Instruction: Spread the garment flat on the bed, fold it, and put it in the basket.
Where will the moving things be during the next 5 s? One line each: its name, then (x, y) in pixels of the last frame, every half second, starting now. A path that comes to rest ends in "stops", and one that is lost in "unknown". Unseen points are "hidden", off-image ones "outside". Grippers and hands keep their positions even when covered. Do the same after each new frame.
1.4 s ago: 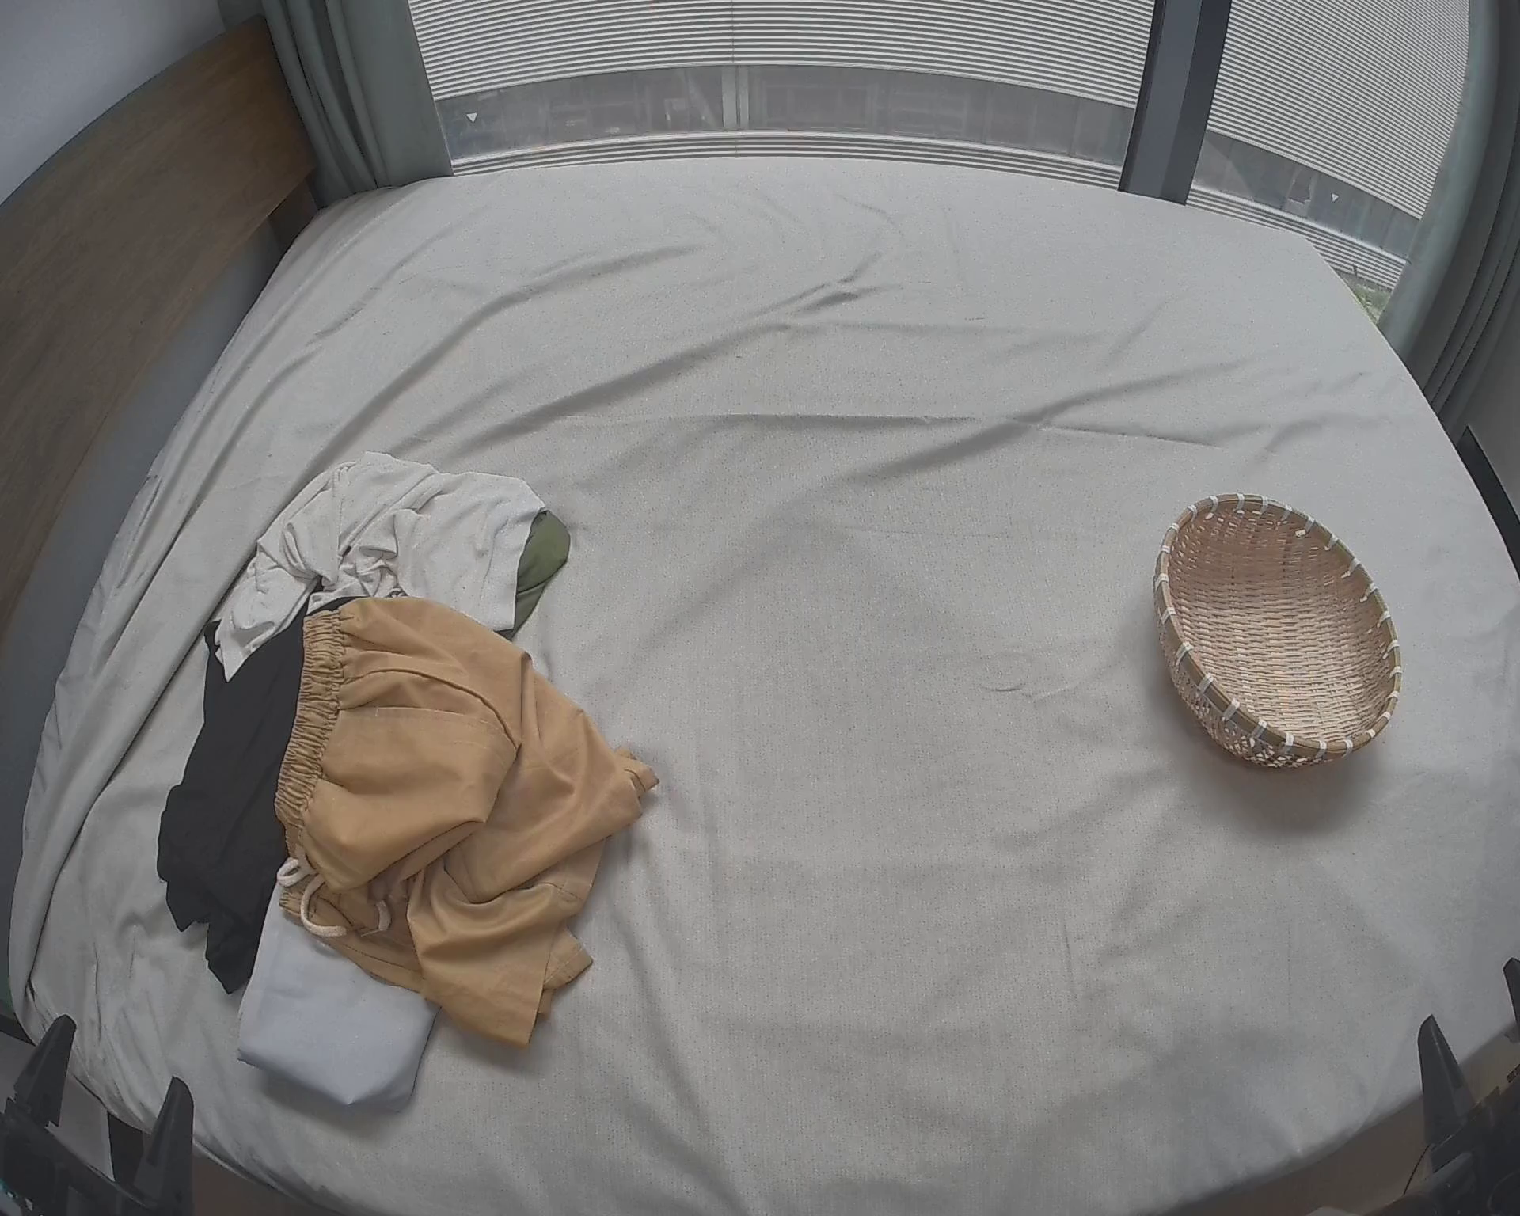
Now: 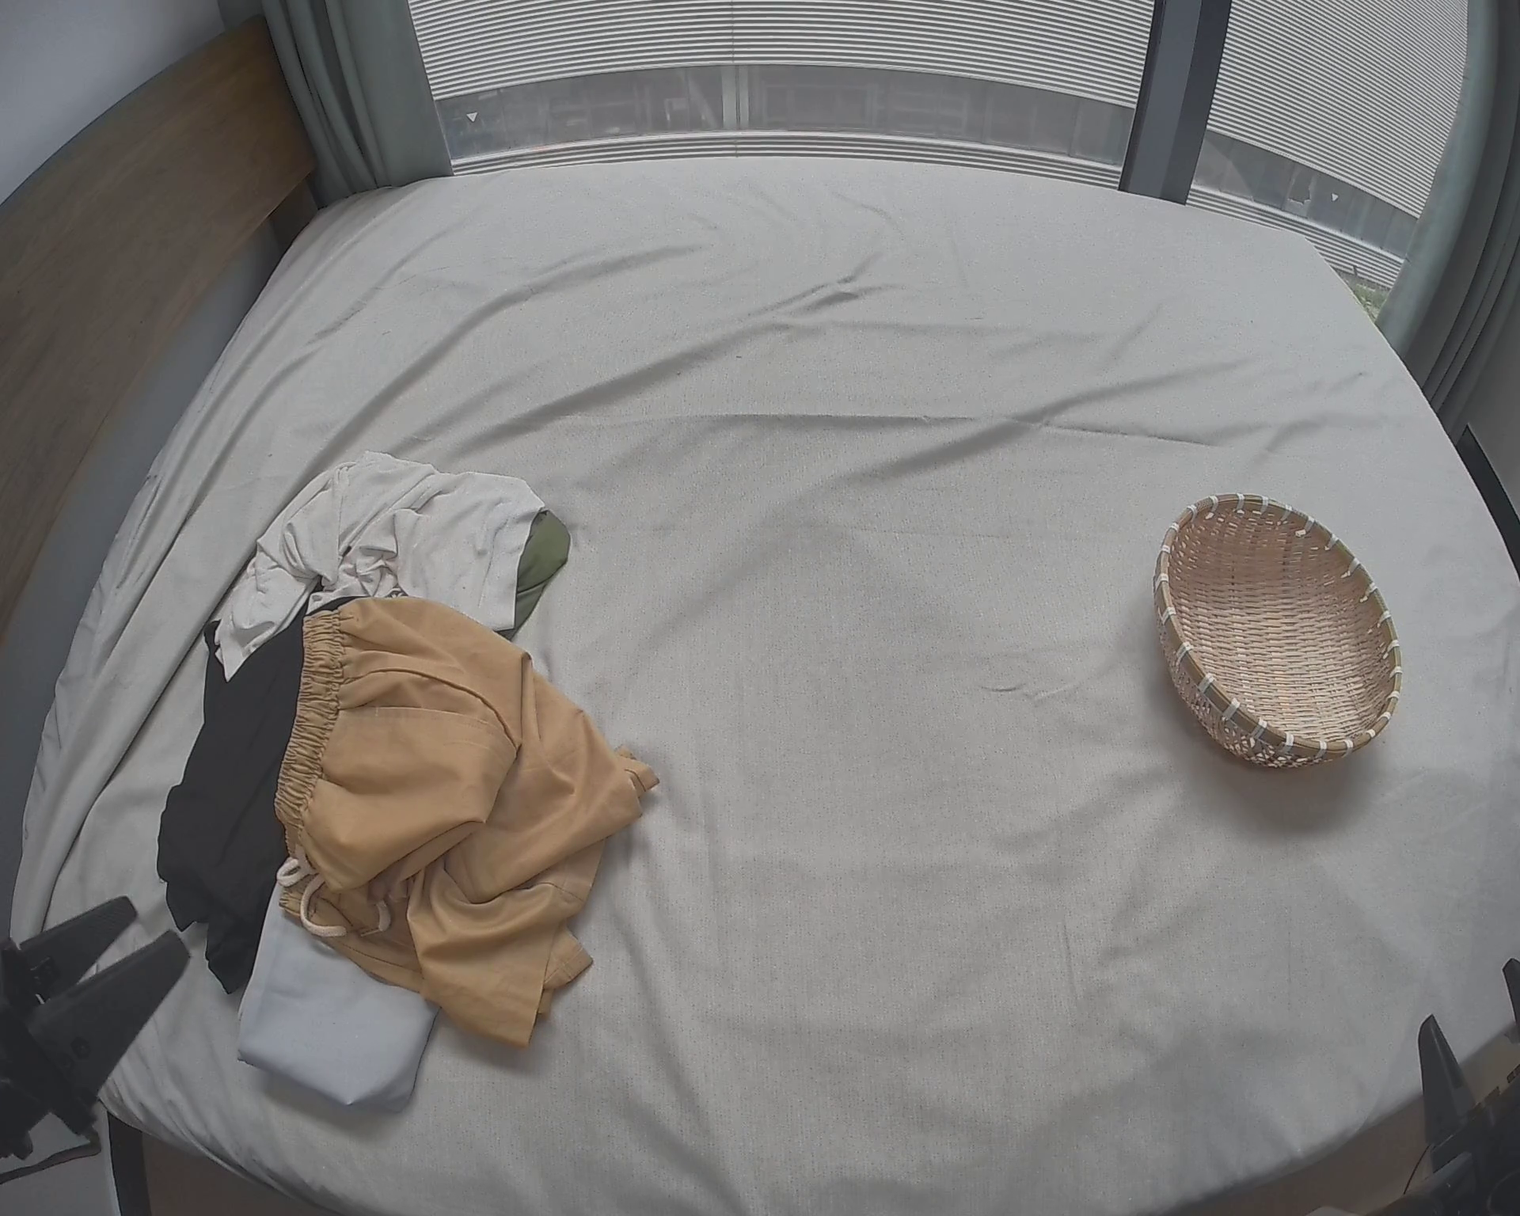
tan drawstring shorts: (454, 808) (454, 808) (454, 808) (454, 808) (454, 808) (454, 807) (456, 805) (514, 815) (588, 827) (672, 845) (745, 873)
robot's left gripper: (125, 945) (278, 956) (396, 975) (452, 1007) (479, 1032) (499, 1004) (488, 976) (546, 922) (717, 878) (884, 890) (982, 932)

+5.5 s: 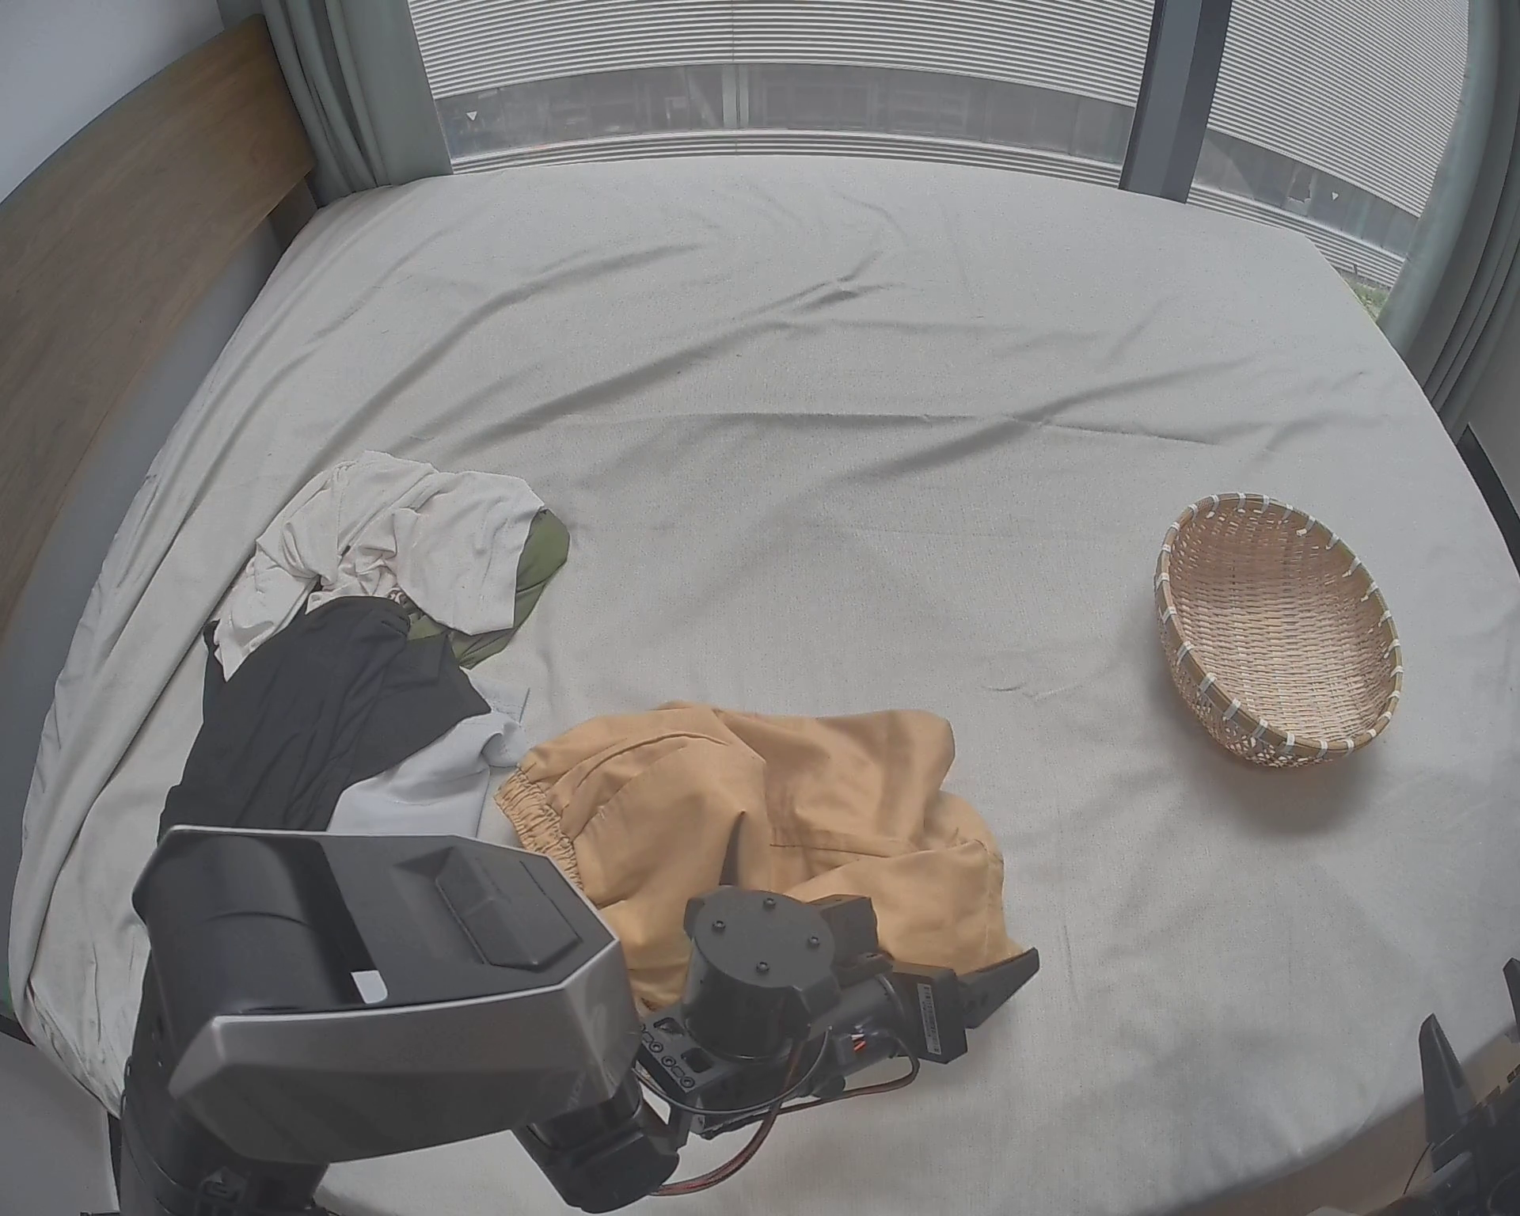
robot's left gripper: (963, 969) (884, 1027) (752, 991) (506, 891) (513, 879) (560, 844) (594, 785) (613, 782) (622, 792) (580, 710) (610, 764)

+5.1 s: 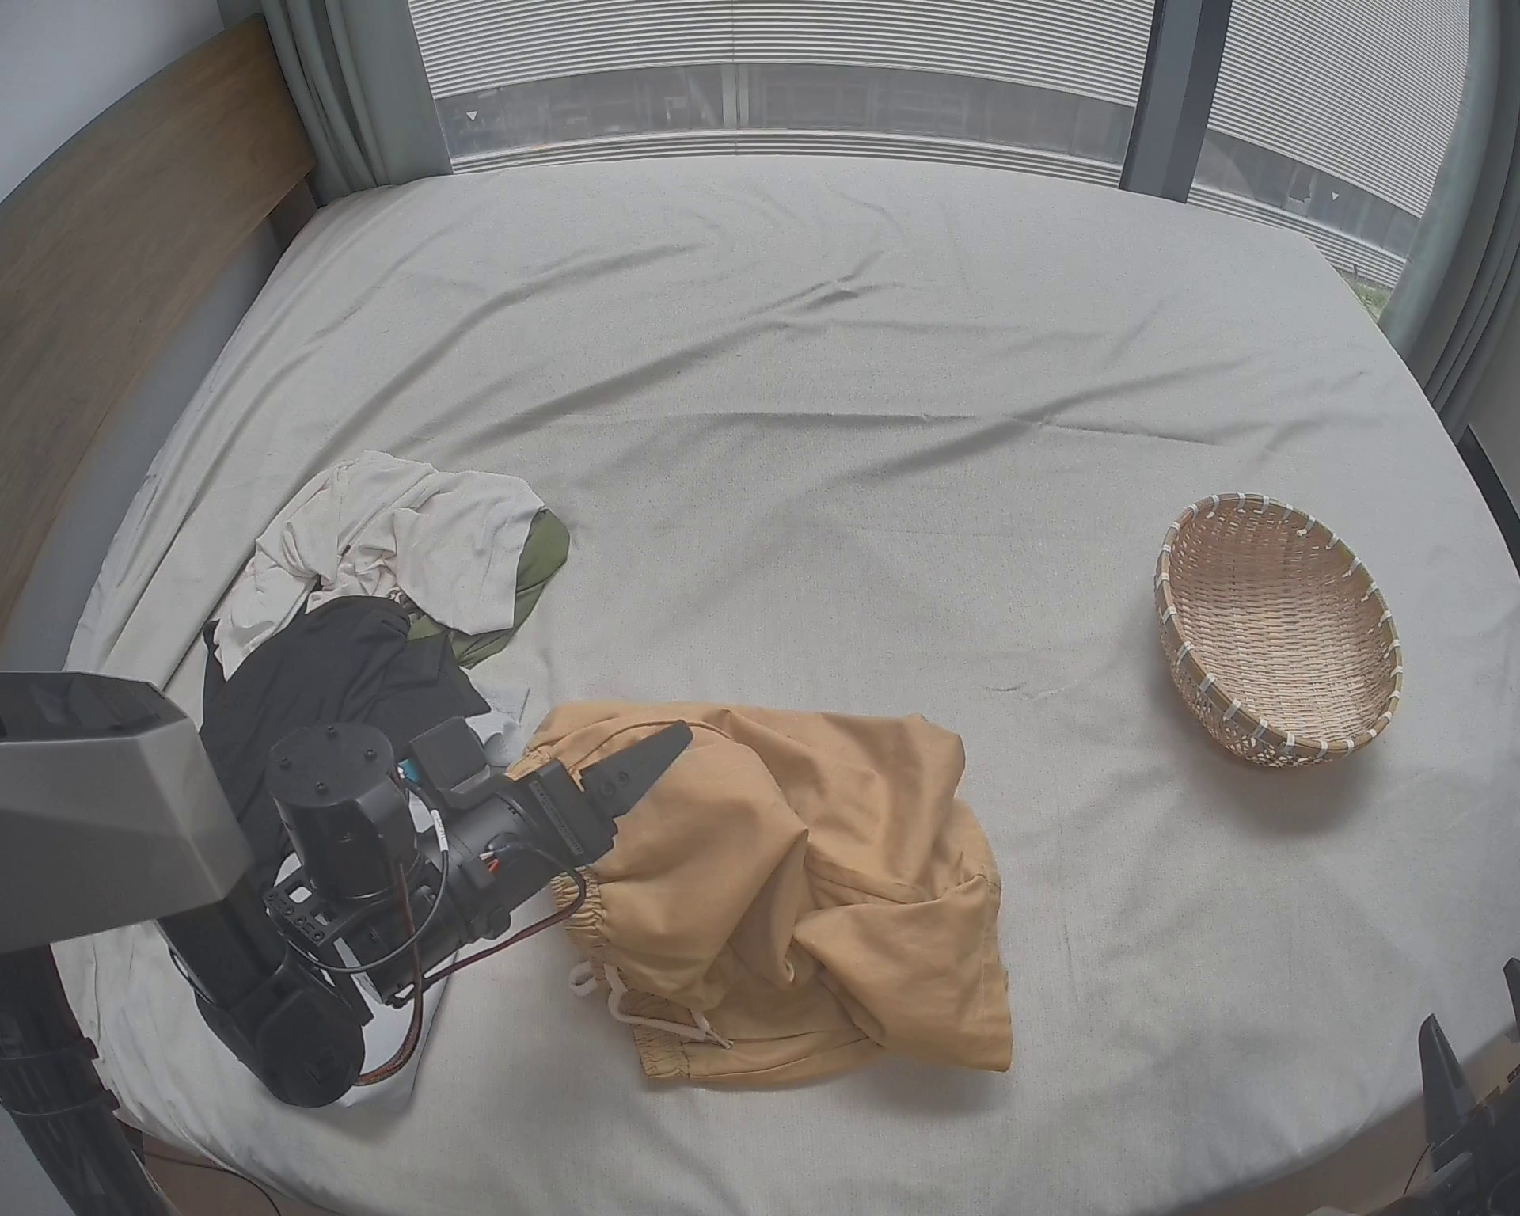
tan drawstring shorts: (777, 881) (778, 881) (773, 871) (733, 832) (716, 826) (707, 828) stops
robot's left gripper: (617, 772) (620, 772) (615, 734) (551, 597) (544, 623) (541, 599) (532, 591) (533, 585) (528, 604) (517, 602) (510, 597)
robot's right gripper: (1488, 1010) (1488, 1011) (1488, 1010) (1488, 1011) (1485, 1013) (1516, 987) (1518, 924) (1402, 840) (1243, 819) (1109, 860) (1041, 899)

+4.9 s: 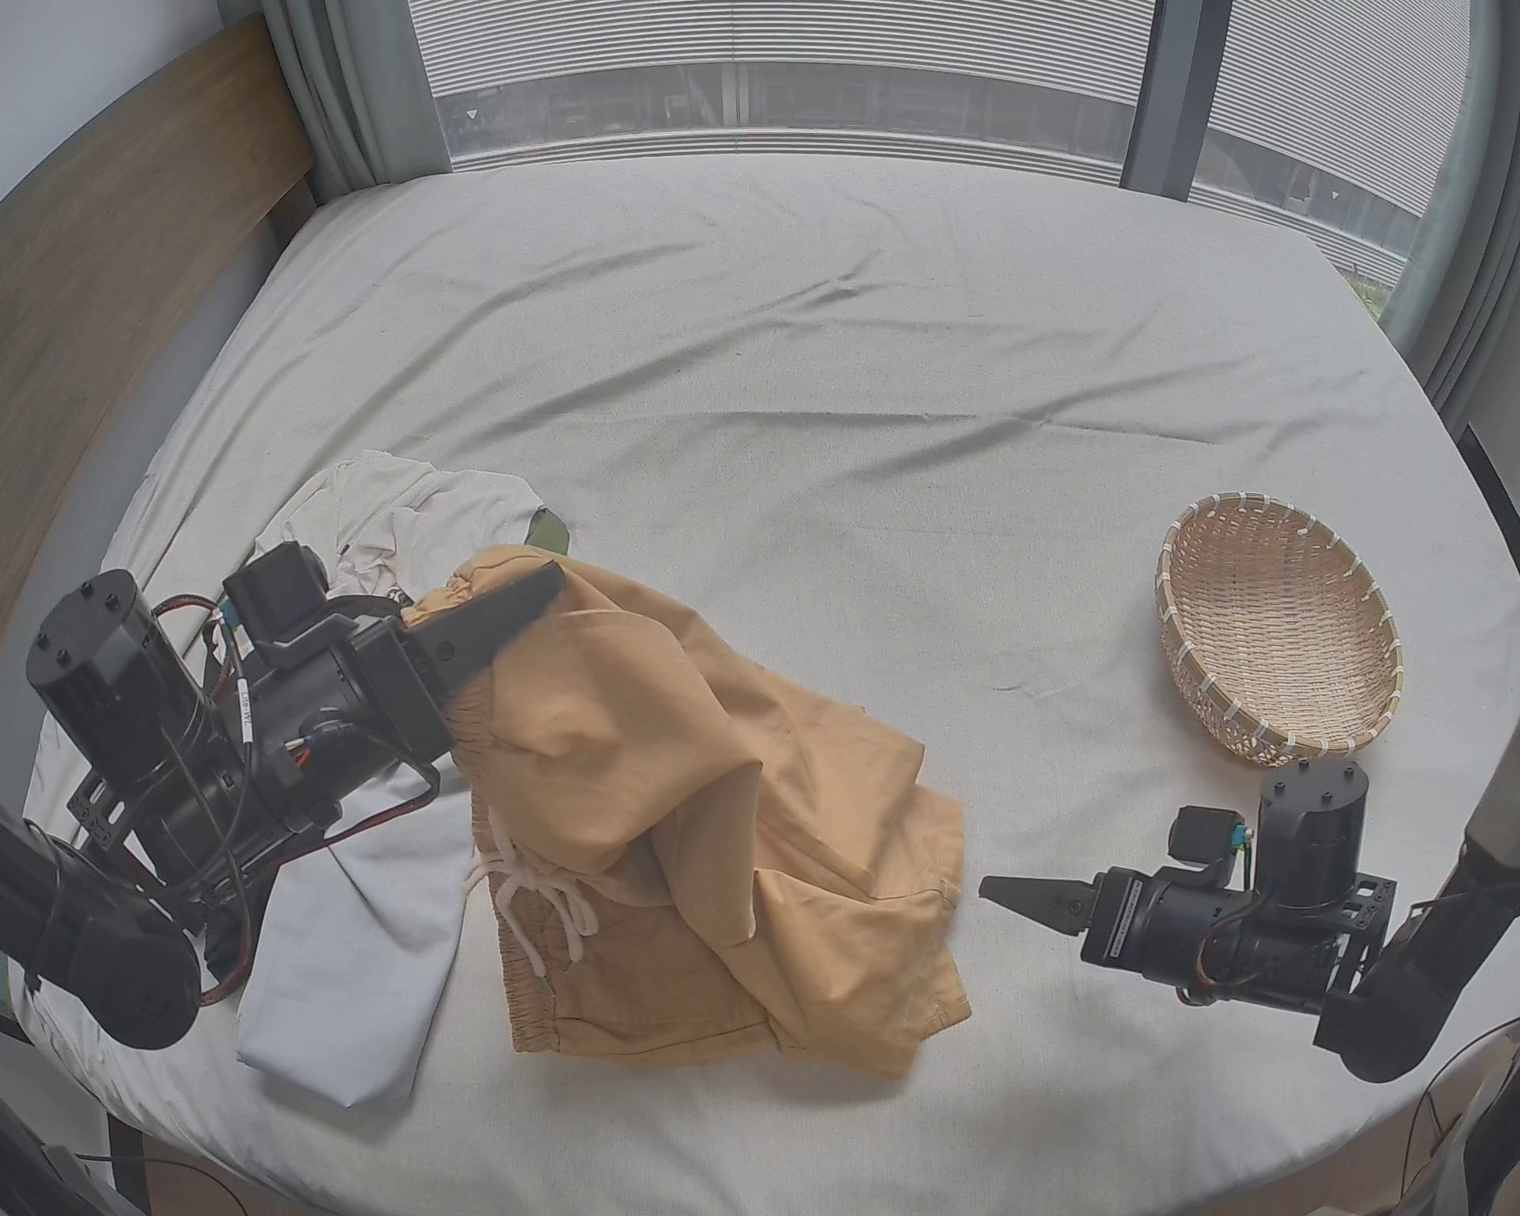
robot's left gripper: (510, 597) (510, 604) (507, 605) (474, 614) (465, 640) (466, 645) (467, 647) (464, 648) (462, 665) stops
robot's right gripper: (1052, 897) (991, 917) (945, 910) (935, 873) (939, 860) (907, 852) (895, 856) (972, 832) (986, 837) (929, 848) (917, 851)

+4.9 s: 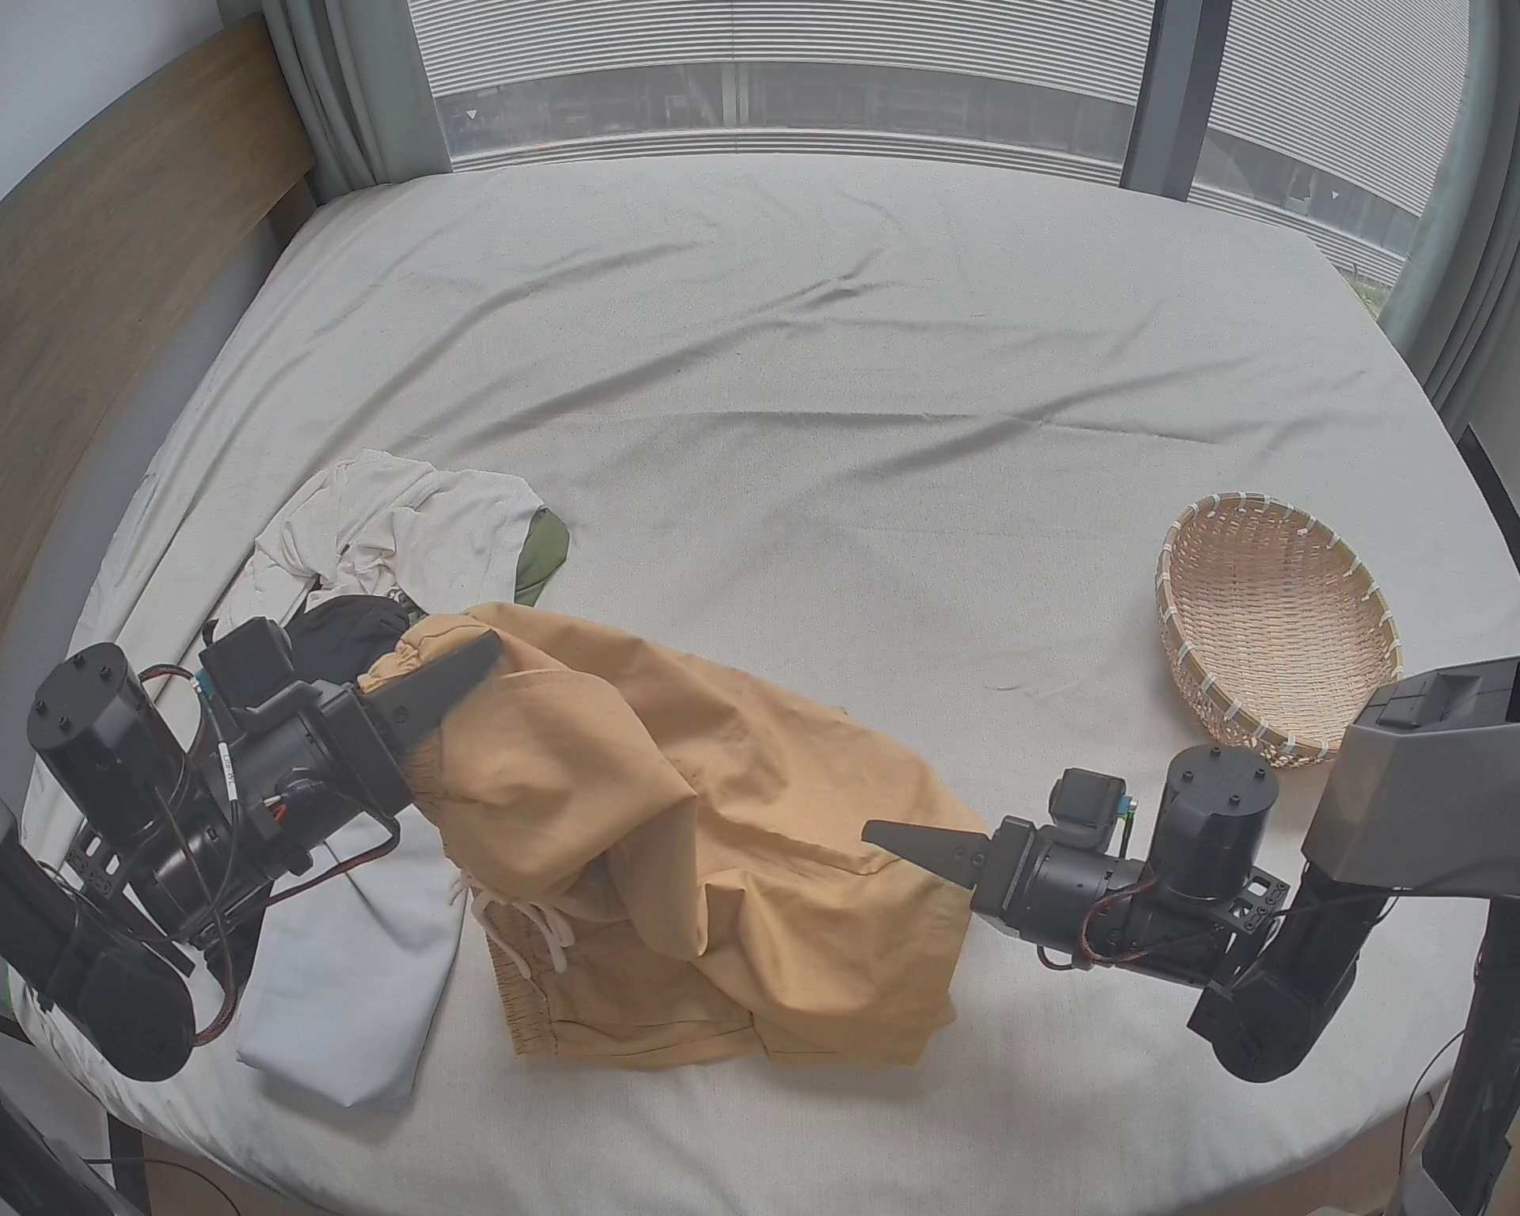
tan drawstring shorts: (686, 843) (727, 788) (768, 733) (801, 735) (807, 756) (800, 749) (797, 720) (792, 698) (783, 690) (774, 710) (764, 737)
robot's left gripper: (454, 665) (445, 635) (440, 547) (431, 586) (412, 663) (384, 637) (407, 553) (447, 527) (470, 491) (501, 492) (512, 520)
robot's right gripper: (918, 847) (954, 830) (1207, 684) (1320, 633) (1329, 629) (1316, 623) (1257, 543) (1227, 487) (1178, 481) (1141, 477) (1127, 489)

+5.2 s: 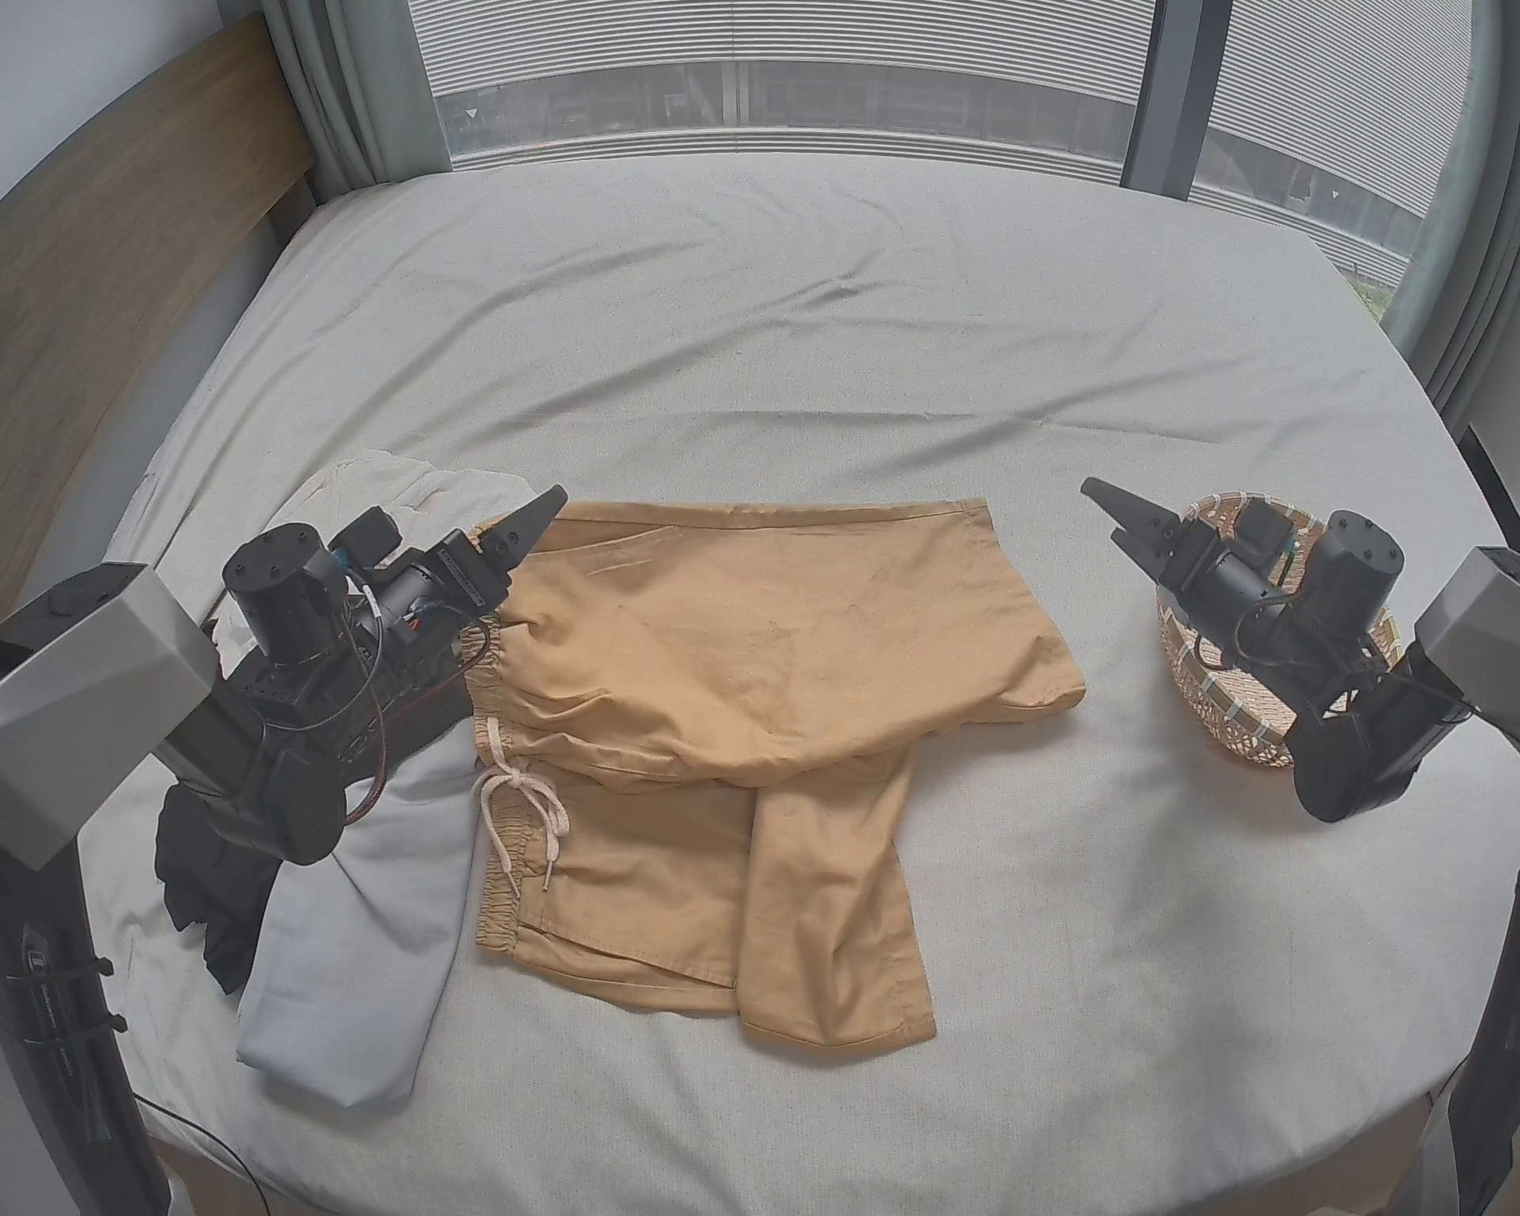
robot's left gripper: (501, 536) (458, 610) (453, 682) (523, 703) (525, 713) (526, 716) (525, 727) stops
robot's right gripper: (1130, 535) (1105, 688) (1001, 802) (949, 854) (914, 877) (915, 899) (915, 902) (1007, 928) (1019, 924) (957, 926) (954, 941)

